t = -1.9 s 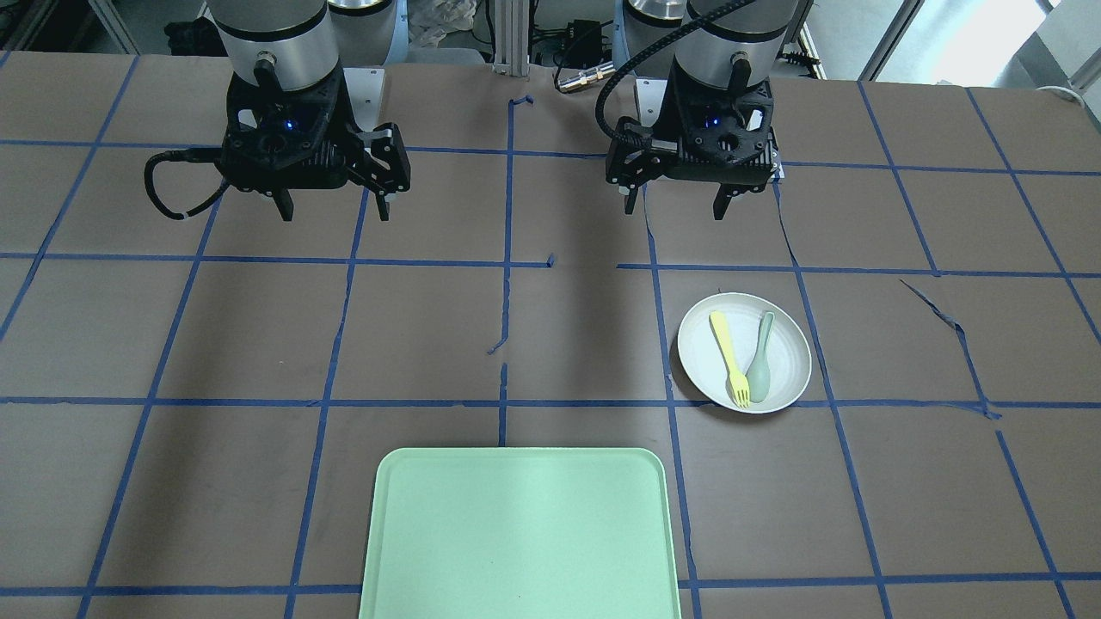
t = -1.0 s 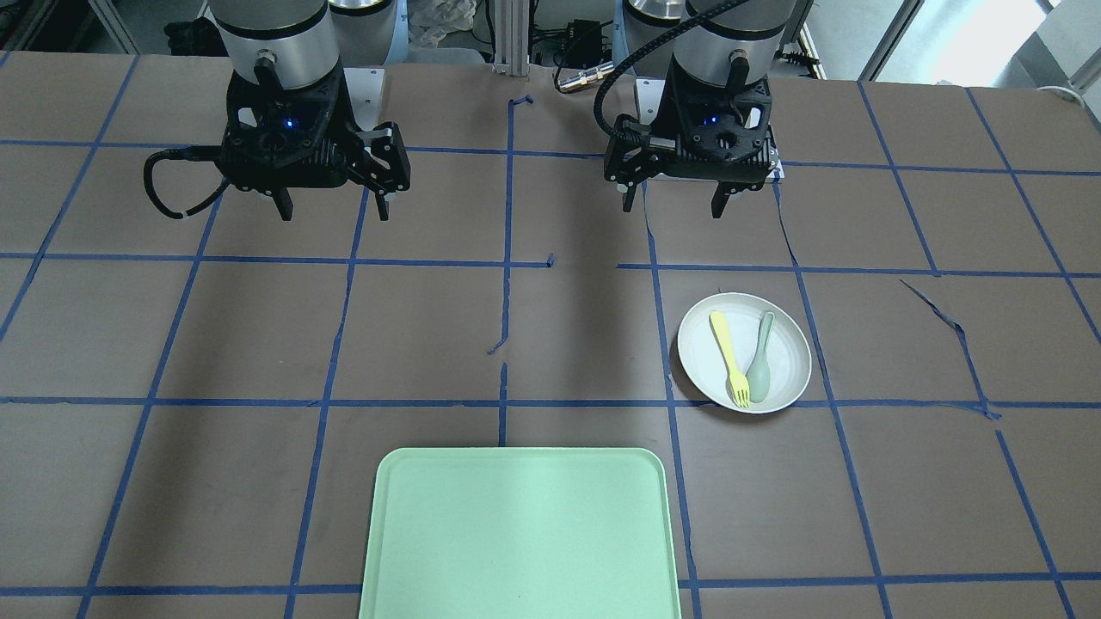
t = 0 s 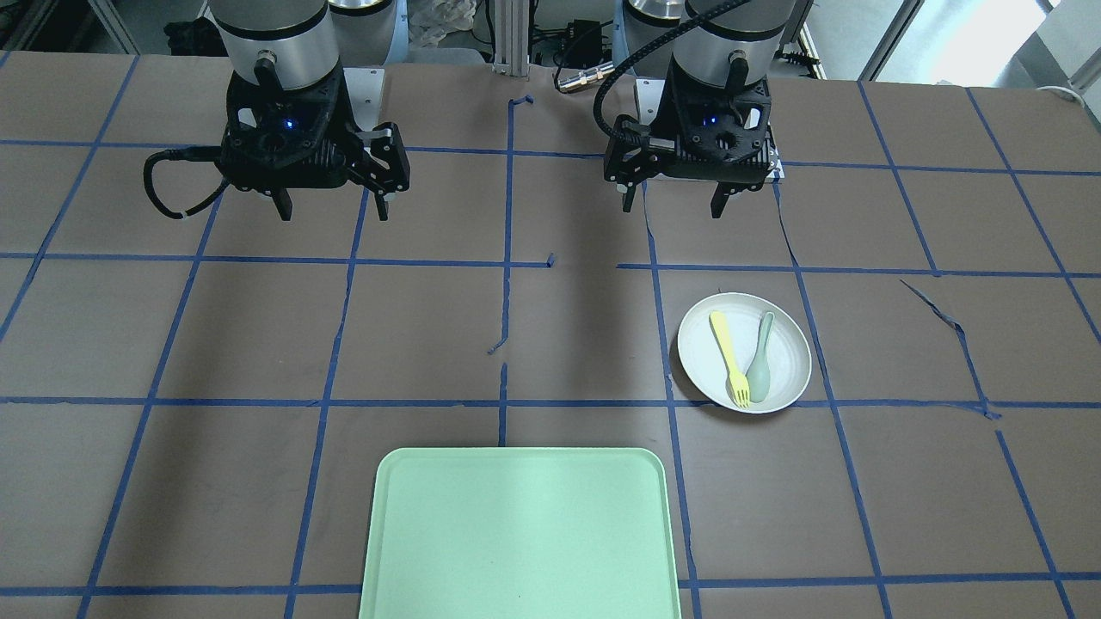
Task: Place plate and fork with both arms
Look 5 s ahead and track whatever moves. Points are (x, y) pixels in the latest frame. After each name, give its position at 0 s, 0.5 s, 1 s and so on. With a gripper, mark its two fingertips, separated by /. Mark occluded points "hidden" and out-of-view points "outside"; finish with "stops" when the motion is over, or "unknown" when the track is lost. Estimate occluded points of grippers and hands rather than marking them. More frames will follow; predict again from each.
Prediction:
white round plate: (743, 352) (743, 352) (743, 352) (743, 352) (743, 352) (742, 355) (737, 365) (662, 426) (582, 490) (558, 512) (537, 531)
yellow plastic fork: (729, 358) (729, 358) (729, 358) (729, 358) (729, 358) (728, 361) (725, 371) (652, 430) (573, 494) (550, 514) (530, 533)
pale green spoon: (760, 358) (760, 358) (760, 358) (760, 358) (760, 358) (760, 361) (757, 371) (685, 431) (606, 497) (583, 519) (563, 538)
robot's left gripper: (710, 213)/(629, 208) (711, 213)/(630, 208) (775, 244)/(697, 239) (834, 307)/(773, 304) (828, 335)/(784, 333) (811, 355)/(790, 354) (796, 364)/(792, 364) (755, 414)/(753, 413) (653, 487)/(650, 487) (609, 525)/(606, 525) (657, 515)/(627, 515)

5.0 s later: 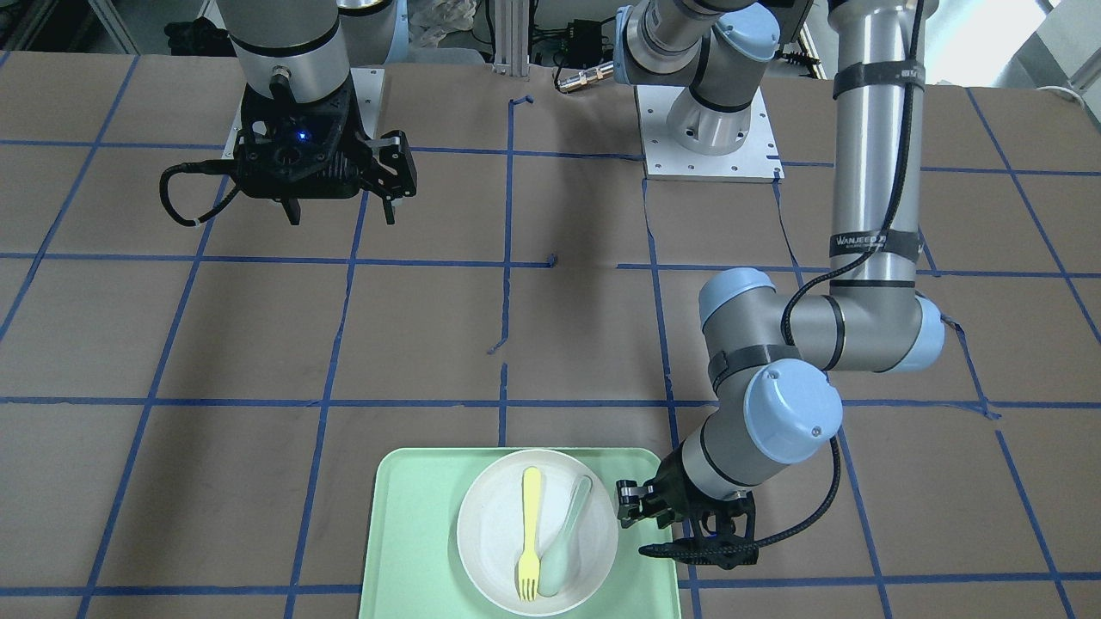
yellow plastic fork: (530, 533) (530, 533) (530, 533) (530, 533) (530, 533) (530, 533) (530, 533) (530, 533) (505, 541) (474, 550) (443, 559)
robot's left gripper: (652, 518)/(625, 518) (740, 401)/(669, 401) (756, 276)/(679, 273) (734, 222)/(656, 215) (730, 222)/(653, 215) stops
robot's right gripper: (389, 220)/(302, 220) (388, 220)/(301, 221) (389, 222)/(303, 223) (403, 253)/(317, 254) (479, 411)/(397, 407) (524, 509)/(453, 507) (545, 510)/(485, 510) (548, 501)/(505, 502) (540, 501)/(516, 502) (531, 504)/(515, 505) (454, 525)/(437, 526)

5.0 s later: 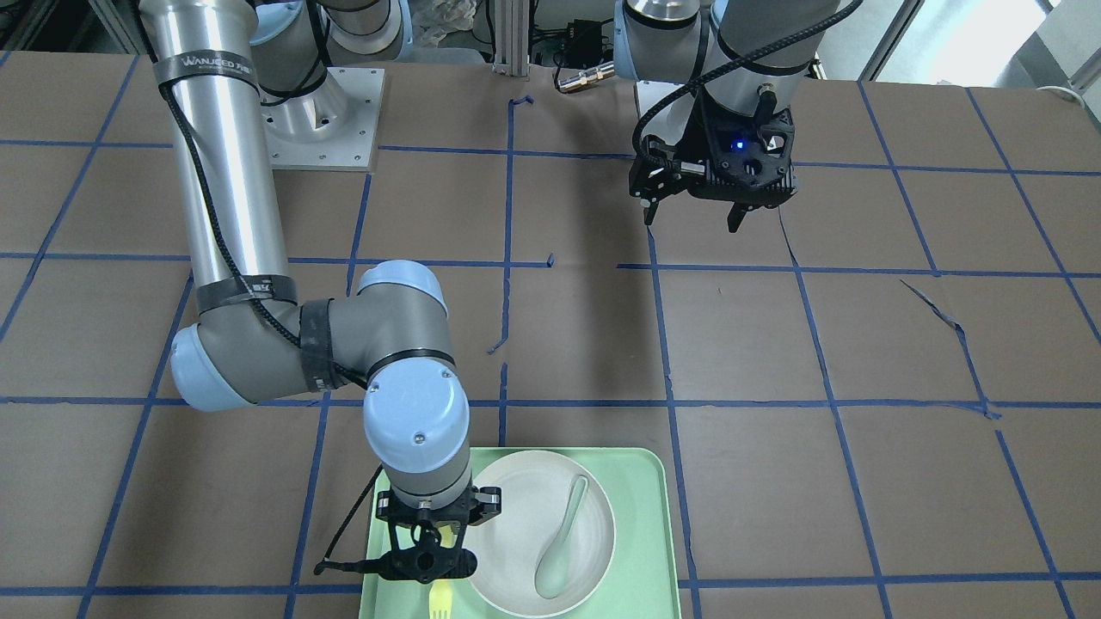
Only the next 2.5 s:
yellow plastic fork: (444, 559) (435, 555) (427, 552) (418, 549) stops
robot's right gripper: (457, 525)/(440, 525) (430, 519)/(414, 519) (440, 500)/(393, 502) (388, 388)/(303, 387) (351, 224)/(263, 225) (353, 210)/(267, 209)

